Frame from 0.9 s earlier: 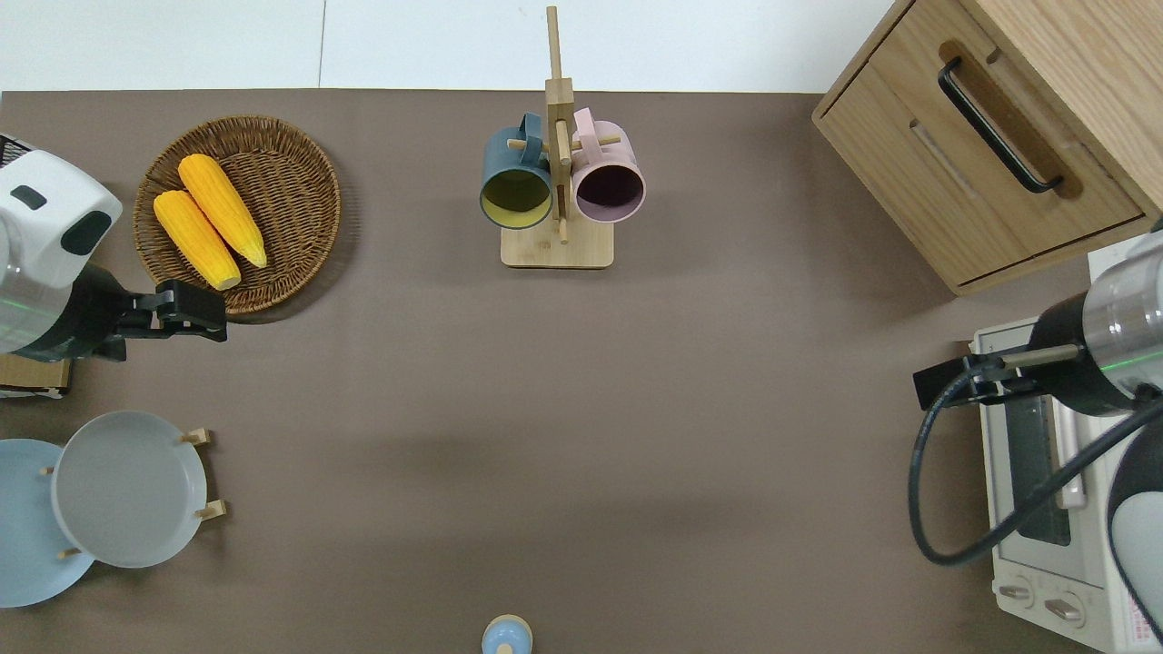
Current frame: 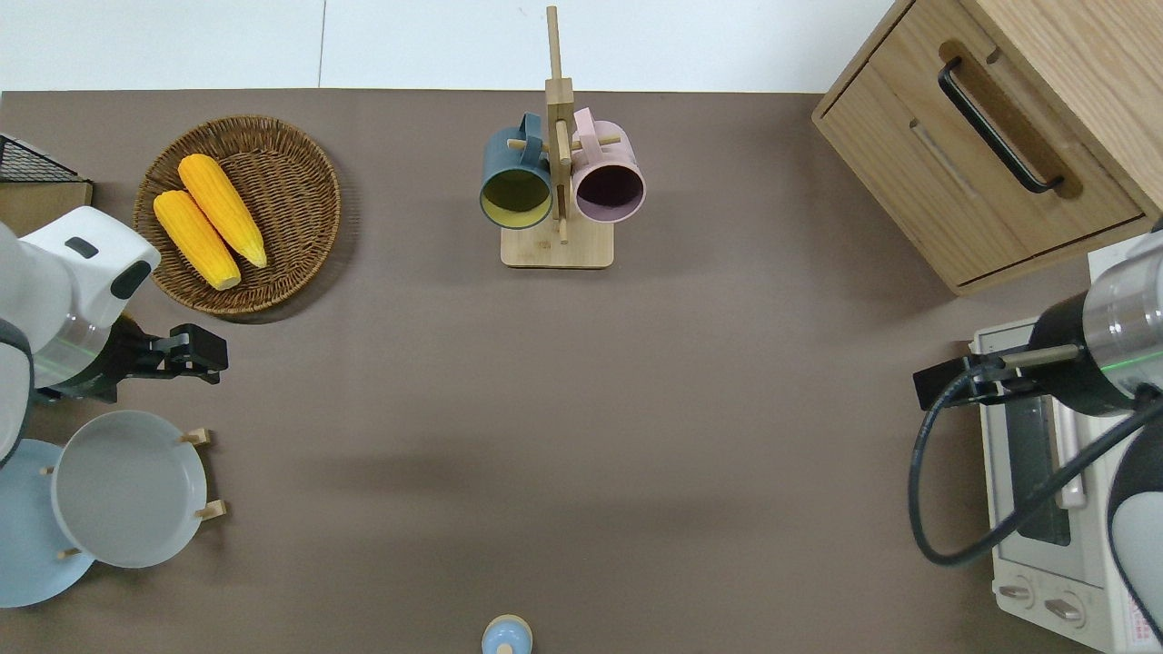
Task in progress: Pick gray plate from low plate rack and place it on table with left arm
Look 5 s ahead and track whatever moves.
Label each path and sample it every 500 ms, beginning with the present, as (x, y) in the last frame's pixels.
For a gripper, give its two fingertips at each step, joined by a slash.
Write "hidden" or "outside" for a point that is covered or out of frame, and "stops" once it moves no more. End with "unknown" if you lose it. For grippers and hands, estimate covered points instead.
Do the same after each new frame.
gray plate: (129, 489) (129, 489) (129, 489) (134, 487) (102, 481) (175, 471) (289, 463) (346, 483) (357, 475) (365, 463) (367, 463)
robot's left gripper: (214, 374)/(118, 393) (162, 420)/(60, 425) (127, 451)/(30, 453) (93, 461)/(78, 462) (61, 454)/(47, 453) (124, 442)/(111, 443) (251, 438)/(240, 440) (302, 471)/(292, 473) (315, 469)/(288, 475) (329, 462)/(267, 476) (283, 413)/(204, 427)

